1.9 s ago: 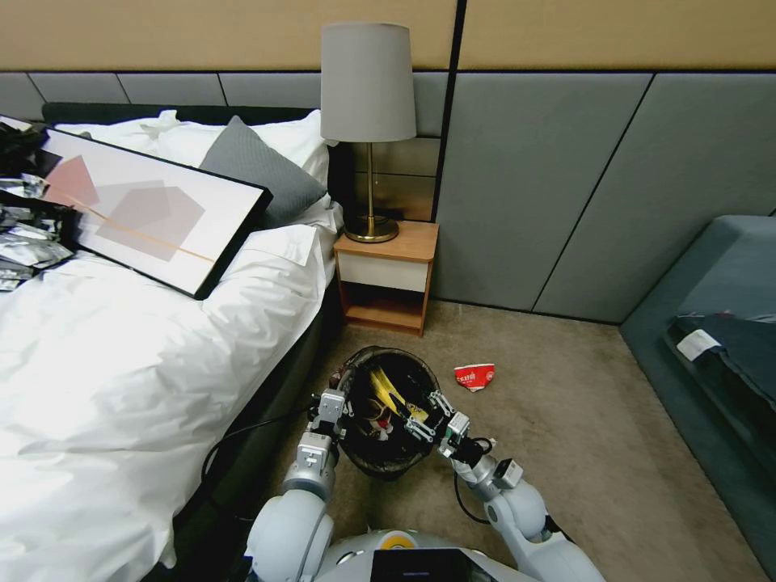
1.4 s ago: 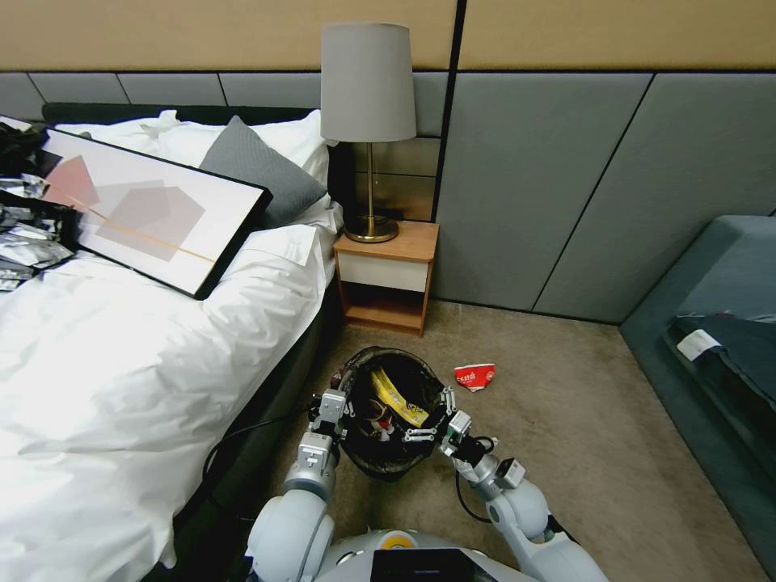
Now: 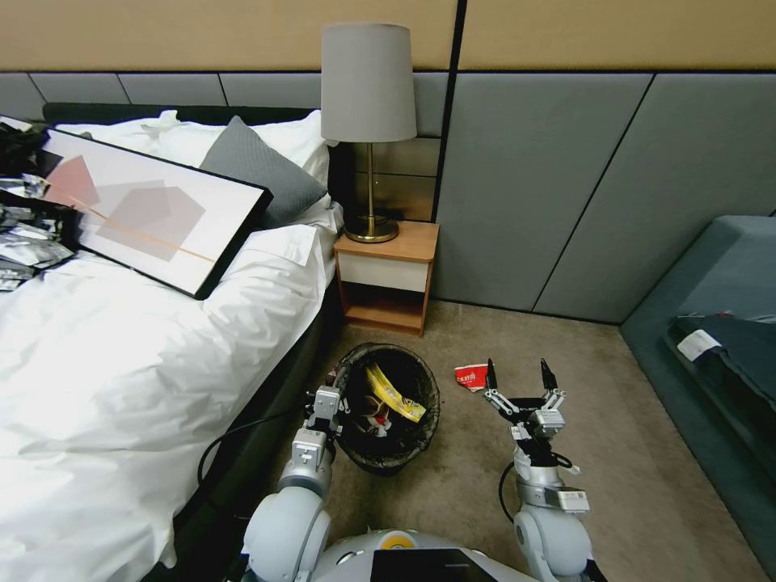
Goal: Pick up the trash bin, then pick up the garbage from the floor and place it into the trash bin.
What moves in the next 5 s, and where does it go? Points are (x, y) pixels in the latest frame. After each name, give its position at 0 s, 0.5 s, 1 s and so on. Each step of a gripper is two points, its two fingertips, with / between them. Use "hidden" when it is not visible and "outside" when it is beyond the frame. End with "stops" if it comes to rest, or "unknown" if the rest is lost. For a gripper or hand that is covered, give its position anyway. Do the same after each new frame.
crushed red paper cup: (475, 376) (477, 384) (481, 405) stops
robot's right gripper: (538, 361)/(488, 362) (545, 357)/(494, 359) (545, 353)/(494, 355) (541, 350)/(490, 353) (528, 356)/(485, 353) (513, 380)/(479, 371) (504, 397)/(474, 387) (503, 401)/(474, 392) (501, 410)/(474, 401) (494, 410)/(473, 403) (486, 405)/(480, 403)

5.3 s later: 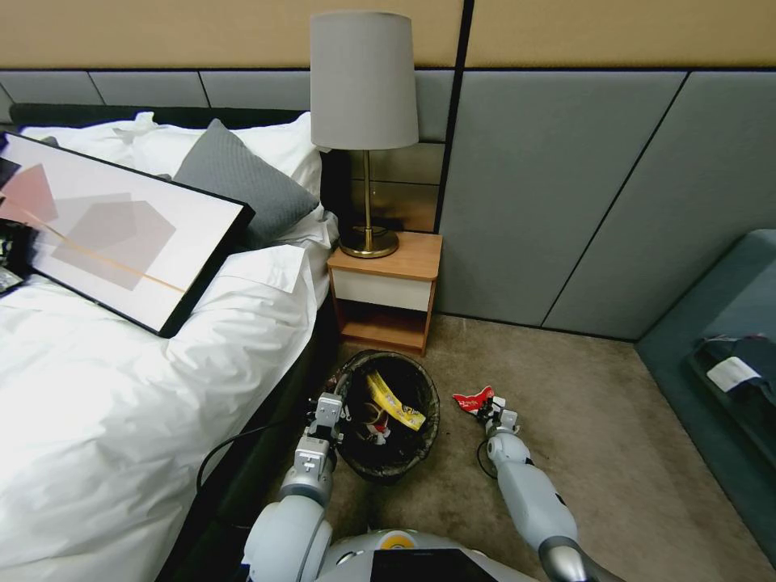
trash bin with black liner: (386, 416) (386, 416) (389, 416) (389, 416) (390, 416) (391, 416) (392, 417) (393, 420) (393, 426) (393, 436) (393, 442)
crushed red paper cup: (475, 400) (477, 395) (478, 319) (447, 314) (431, 348) (415, 382) (400, 417) (393, 434) (394, 439) (395, 447) (394, 453)
yellow wrapper: (394, 403) (394, 401) (396, 403) (398, 403) (398, 404) (399, 405) (399, 407) (400, 411) (402, 417) (403, 425) (404, 432)
robot's left gripper: (341, 384)/(341, 384) (341, 384)/(342, 384) (344, 384)/(344, 384) (344, 384)/(345, 384) (346, 383)/(346, 384) (346, 383)/(346, 384) (346, 384)/(346, 384) (348, 386)/(348, 386) (349, 391)/(349, 391) (350, 399)/(350, 399) (350, 402)/(350, 402)
robot's right gripper: (484, 403)/(484, 403) (486, 390)/(486, 390) (490, 315)/(490, 315) (460, 314)/(460, 314) (430, 364)/(430, 364) (421, 386)/(421, 386) (421, 387)/(409, 399) (431, 382)/(404, 410) (452, 351)/(413, 382) (551, 336)/(494, 341) (552, 334)/(497, 338)

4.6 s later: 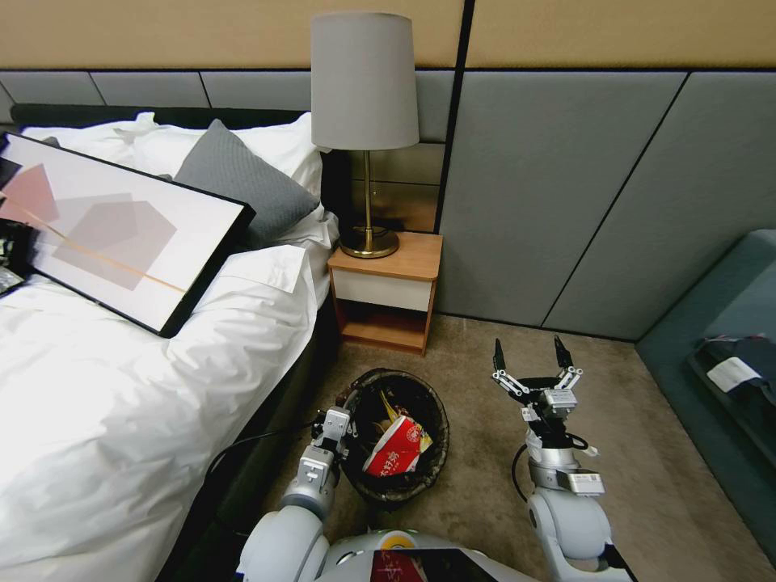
trash bin with black liner: (393, 438) (393, 443) (394, 444) (398, 447) (401, 451) (407, 456) (407, 464) (406, 466) (405, 466) (401, 453) (398, 452)
crushed red paper cup: (395, 449) (394, 455) (395, 457) (399, 459) (403, 461) (413, 468) (412, 480) (411, 481) (410, 481) (403, 464) (396, 462)
yellow wrapper: (404, 427) (404, 433) (404, 434) (409, 436) (413, 438) (424, 443) (428, 456) (428, 458) (427, 458) (417, 441) (410, 440)
robot's right gripper: (552, 337)/(496, 342) (551, 332)/(496, 337) (548, 331)/(494, 336) (540, 330)/(487, 336) (543, 328)/(489, 335) (544, 327)/(489, 334) (541, 325)/(486, 332) (544, 322)/(490, 327) stops

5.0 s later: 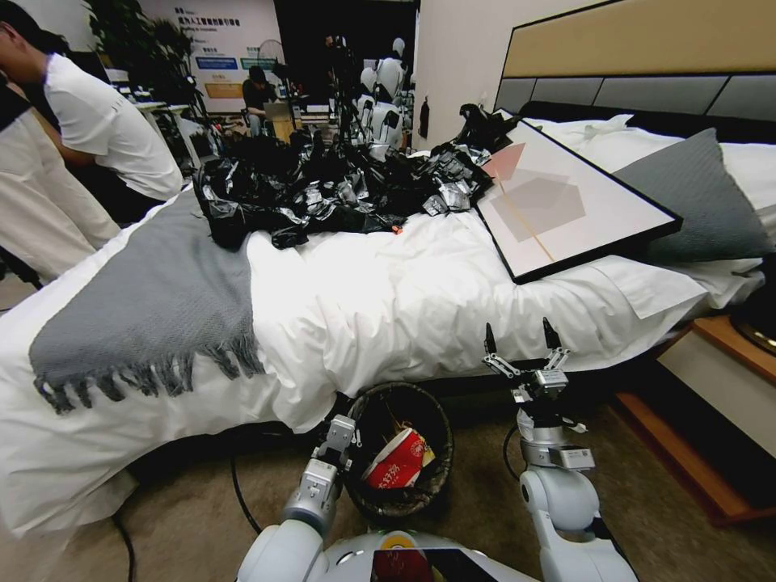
trash bin with black liner: (398, 452) (398, 453) (398, 455) (398, 456) (396, 456) (396, 453) (396, 447) (396, 442) (396, 439) (396, 436) (392, 427)
crushed red paper cup: (396, 462) (396, 463) (396, 464) (396, 464) (396, 464) (395, 462) (395, 456) (395, 451) (395, 448) (395, 445) (393, 435)
yellow wrapper: (410, 440) (410, 441) (410, 442) (410, 443) (410, 443) (410, 439) (409, 432) (409, 427) (409, 424) (409, 421) (404, 411)
robot's left gripper: (355, 407)/(355, 407) (356, 410)/(356, 410) (355, 410)/(356, 410) (355, 409)/(356, 409) (355, 409)/(356, 409) (354, 407)/(354, 407) (353, 403)/(353, 403) (352, 399)/(353, 399) (352, 398)/(352, 398) (352, 393)/(352, 393) (347, 386)/(348, 386)

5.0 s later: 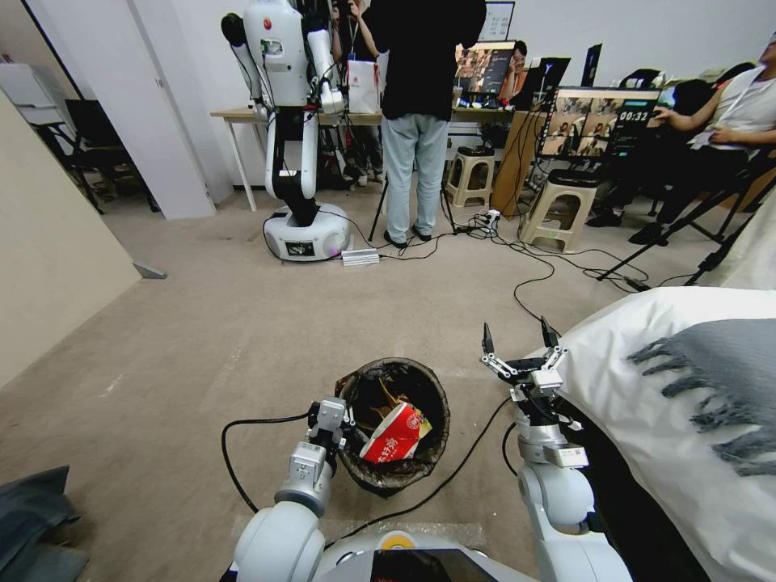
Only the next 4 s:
trash bin with black liner: (392, 427) (380, 415) (367, 422) (355, 429) (349, 430) (346, 427) stops
crushed red paper cup: (393, 435) (386, 423) (375, 431) (365, 438) (360, 437) (357, 430) stops
yellow wrapper: (404, 411) (393, 399) (380, 407) (367, 415) (361, 416) (361, 413) stops
robot's left gripper: (347, 386)/(348, 386) (331, 384)/(331, 384) (317, 402)/(317, 402) (312, 417)/(312, 417) (308, 422)/(315, 420) (300, 422)/(326, 418) (293, 419)/(332, 413) (292, 413)/(331, 407) (282, 365)/(329, 369)
robot's right gripper: (539, 318)/(485, 326) (541, 320)/(486, 327) (539, 322)/(485, 330) (538, 324)/(484, 332) (535, 326)/(482, 334) (534, 326)/(480, 335) (534, 324)/(480, 334) (532, 325)/(479, 335) (538, 340)/(485, 343)

